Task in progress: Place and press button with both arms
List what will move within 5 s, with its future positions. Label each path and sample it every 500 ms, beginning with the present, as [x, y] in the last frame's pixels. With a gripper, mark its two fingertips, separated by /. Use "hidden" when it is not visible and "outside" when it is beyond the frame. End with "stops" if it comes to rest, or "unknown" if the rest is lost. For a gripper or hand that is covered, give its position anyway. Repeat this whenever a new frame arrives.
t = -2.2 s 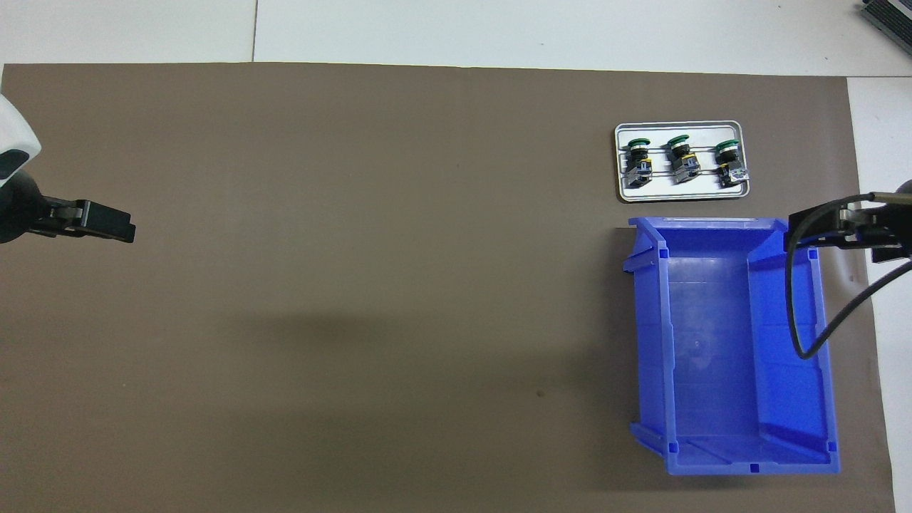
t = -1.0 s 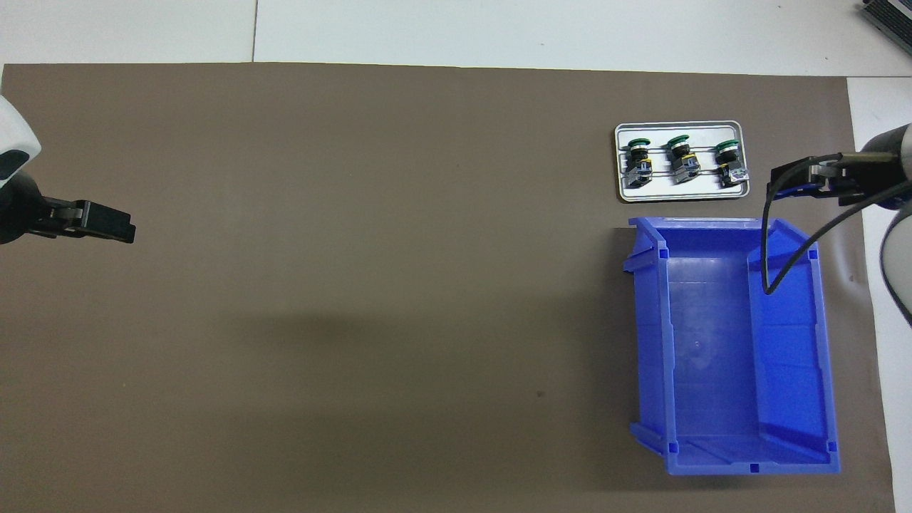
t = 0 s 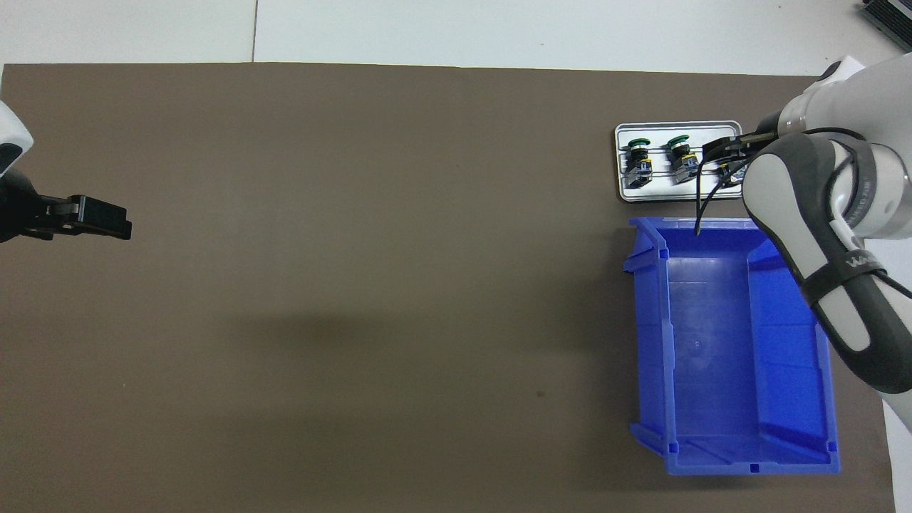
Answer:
green push button: [683, 158] [683, 158] [683, 158] [689, 151] [698, 144] [644, 159] hidden hidden hidden hidden [365, 289]
robot's left gripper: [123, 229]/[49, 230] [120, 229]/[46, 230] [120, 228]/[45, 229] [118, 218]/[43, 219] [101, 197]/[22, 198] [106, 187]/[28, 188] [118, 191]/[43, 189] [124, 206]/[52, 194] [113, 220]/[45, 197] [111, 229]/[47, 198] [112, 231]/[49, 199]
robot's right gripper: [756, 151]/[710, 156] [727, 158]/[688, 164] [711, 162]/[674, 169] [697, 163]/[681, 166] [703, 159]/[686, 158] [614, 185]/[597, 178] [511, 206]/[500, 188] [446, 234]/[442, 213] [375, 263]/[375, 244] [344, 284]/[344, 265] [355, 298]/[356, 280]

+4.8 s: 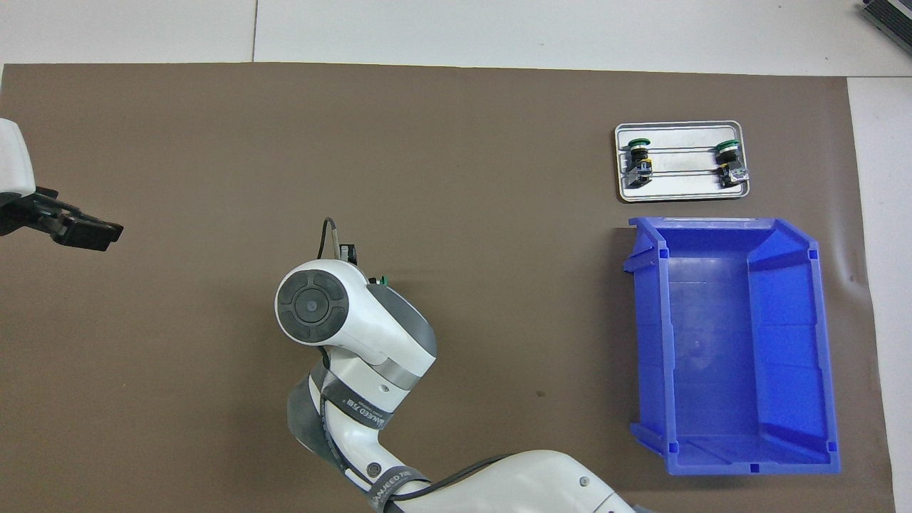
robot's left gripper: [111, 230]/[48, 198] [115, 233]/[54, 198] [116, 235]/[57, 197] [192, 252]/[150, 202] [291, 258]/[269, 209] [351, 288]/[336, 235] [390, 317]/[381, 268] [390, 319]/[381, 271] [390, 333]/[383, 286] [389, 323]/[383, 284] [381, 325]/[377, 281]
robot's right gripper: [351, 295]/[351, 277] [356, 299]/[357, 271] [404, 286]/[398, 227] [534, 280]/[507, 224] [714, 255]/[662, 209] [838, 231]/[769, 203] [880, 228]/[803, 213] [882, 233]/[802, 224] [878, 240]/[798, 231] [877, 245]/[797, 236] [874, 246]/[795, 237]

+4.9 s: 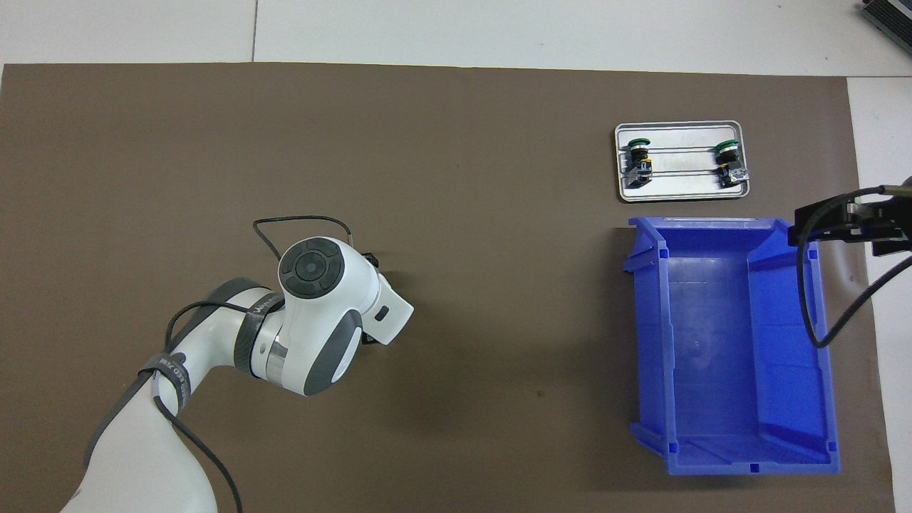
green push button: hidden hidden hidden hidden hidden hidden [313, 236] [303, 248] [294, 259] [293, 271] [295, 284]
robot's left gripper: [382, 325]/[377, 281] [382, 321]/[379, 280] [384, 313]/[381, 281] [384, 303]/[381, 283] [370, 289]/[366, 269] [349, 262]/[343, 242] [314, 241]/[308, 222] [297, 235]/[291, 216] [297, 258]/[291, 242] [310, 272]/[304, 256] [299, 293]/[294, 276]

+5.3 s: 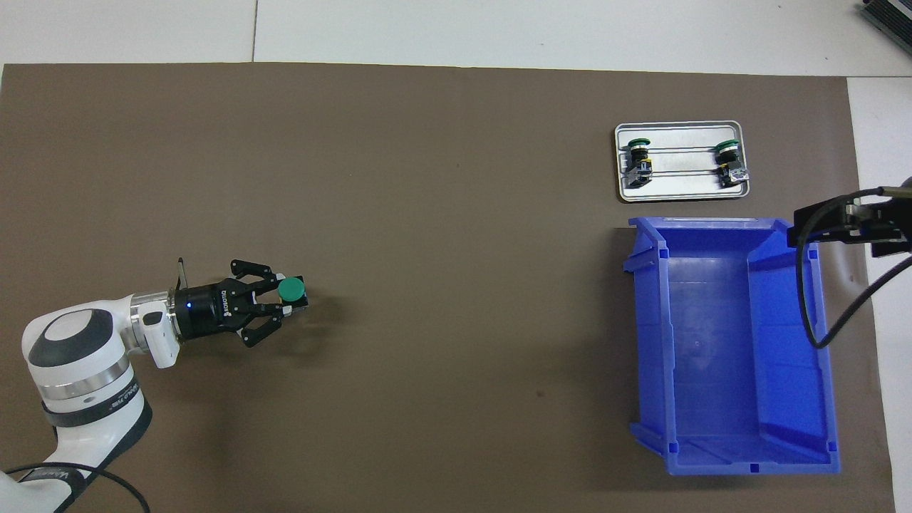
green push button: [294, 291] [292, 274] [312, 285] [332, 296] [335, 299] [332, 310] [328, 317] [325, 326] stops
robot's left gripper: [304, 294]/[300, 276] [308, 277]/[302, 261] [333, 285]/[328, 268] [343, 301]/[339, 283] [345, 306]/[341, 285] [342, 316]/[337, 286] [338, 324]/[331, 281] [337, 337]/[330, 289] [338, 346]/[331, 299] [287, 352]/[282, 304] [223, 310]/[216, 263]

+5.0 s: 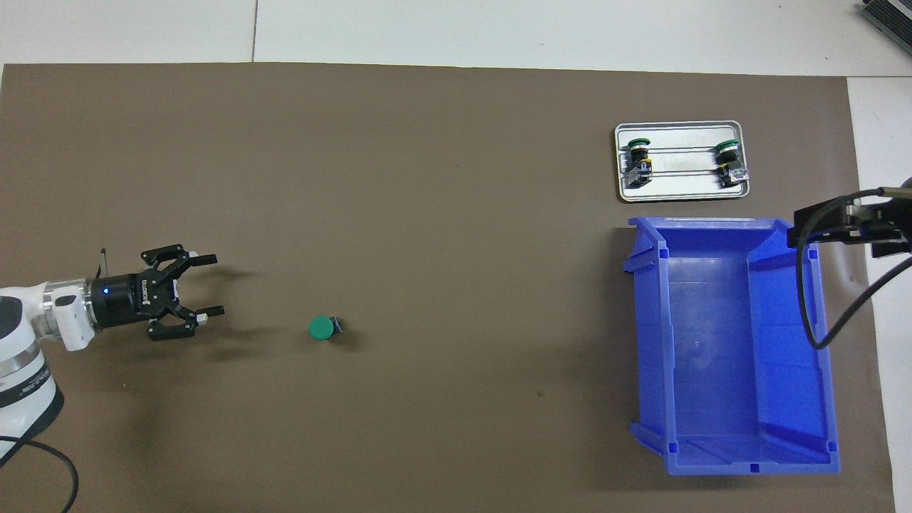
robot's left gripper: [226, 313]/[219, 266] [194, 267]/[185, 220] [171, 246]/[163, 202] [227, 254]/[195, 224] [295, 274]/[255, 265] [299, 304]/[298, 304] [314, 323]/[313, 323] stops

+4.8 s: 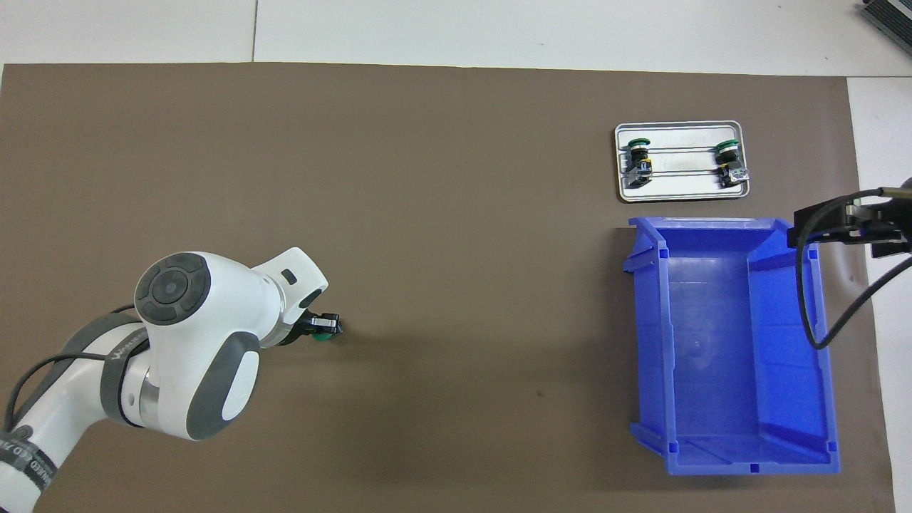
robot's left gripper: [317, 324]/[316, 324] [300, 307]/[300, 307] [196, 247]/[195, 247] [147, 209]/[143, 209] [144, 188]/[84, 192] [121, 184]/[41, 185] [125, 192]/[47, 193] [128, 209]/[50, 209] [129, 216]/[52, 216] stops

